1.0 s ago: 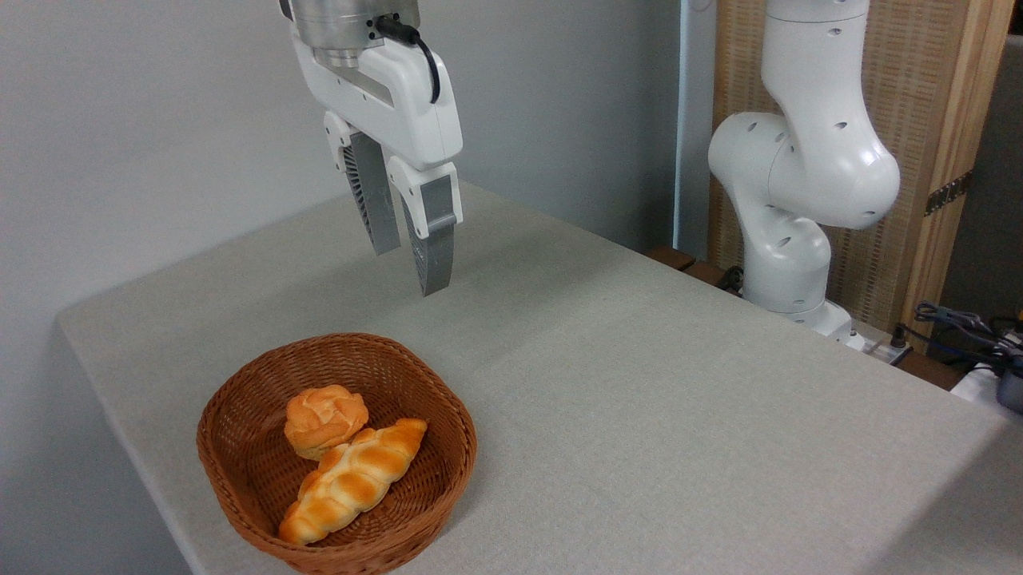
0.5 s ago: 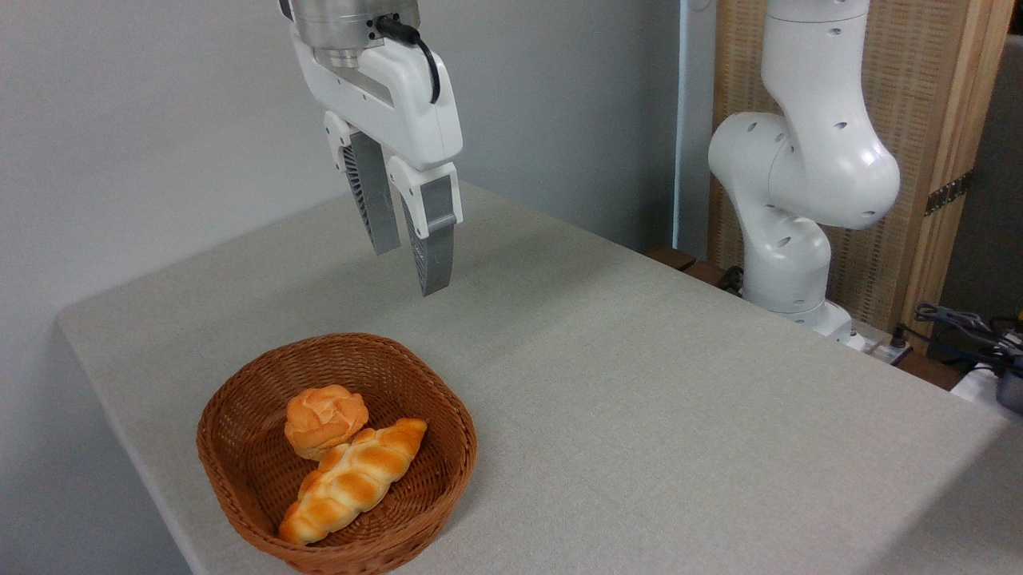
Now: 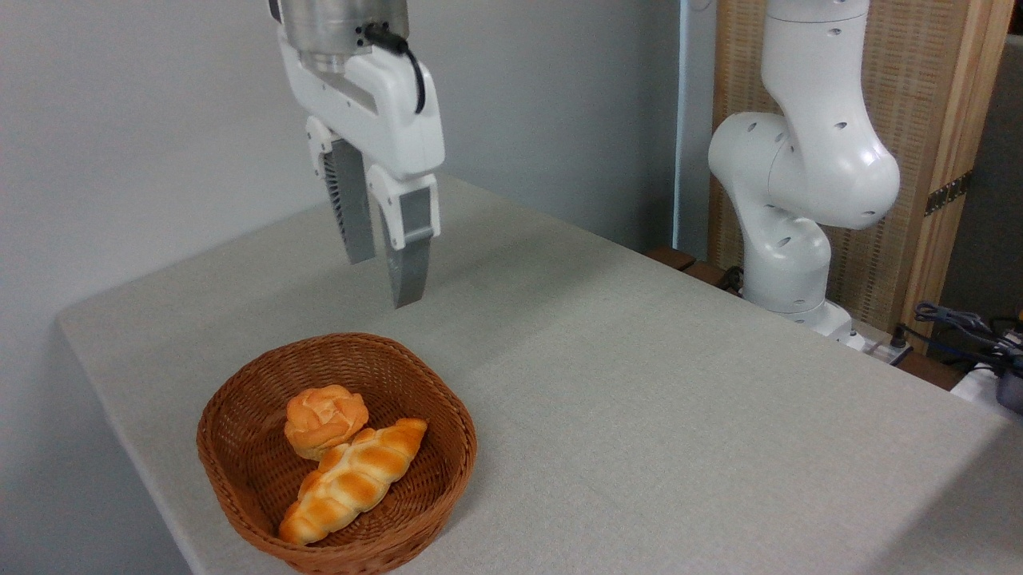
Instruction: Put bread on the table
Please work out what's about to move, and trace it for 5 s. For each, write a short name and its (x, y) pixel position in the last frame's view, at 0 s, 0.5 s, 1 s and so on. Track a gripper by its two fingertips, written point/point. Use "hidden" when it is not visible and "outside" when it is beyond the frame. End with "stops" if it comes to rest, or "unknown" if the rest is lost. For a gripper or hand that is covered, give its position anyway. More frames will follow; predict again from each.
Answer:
round orange bread roll: (326, 422) (326, 422) (326, 422) (326, 422) (324, 418) (322, 414) (327, 395) (338, 366) (348, 336) (432, 306) (472, 313)
robot gripper: (408, 303)/(361, 259) (357, 371)/(327, 325) (341, 418)/(320, 371) (336, 439)/(323, 394) (339, 445)/(326, 403) (338, 443)/(327, 406) (344, 422)/(333, 387) (356, 387)/(341, 354) (368, 352)/(350, 321) (453, 319)/(430, 293) (492, 327)/(470, 300)

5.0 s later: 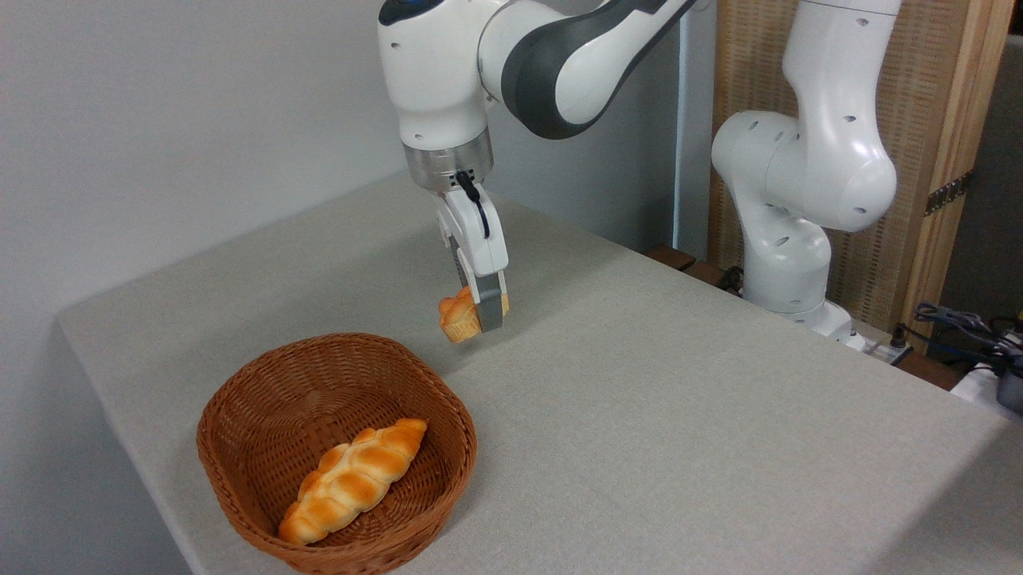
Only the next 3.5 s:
round orange bread roll: (472, 313) (473, 317) (490, 351) (496, 359) stops
robot gripper: (492, 327)/(470, 300) (495, 334)/(473, 306) (497, 344)/(473, 305) (463, 310)/(432, 269) (437, 295)/(393, 256) (428, 294)/(376, 256) stops

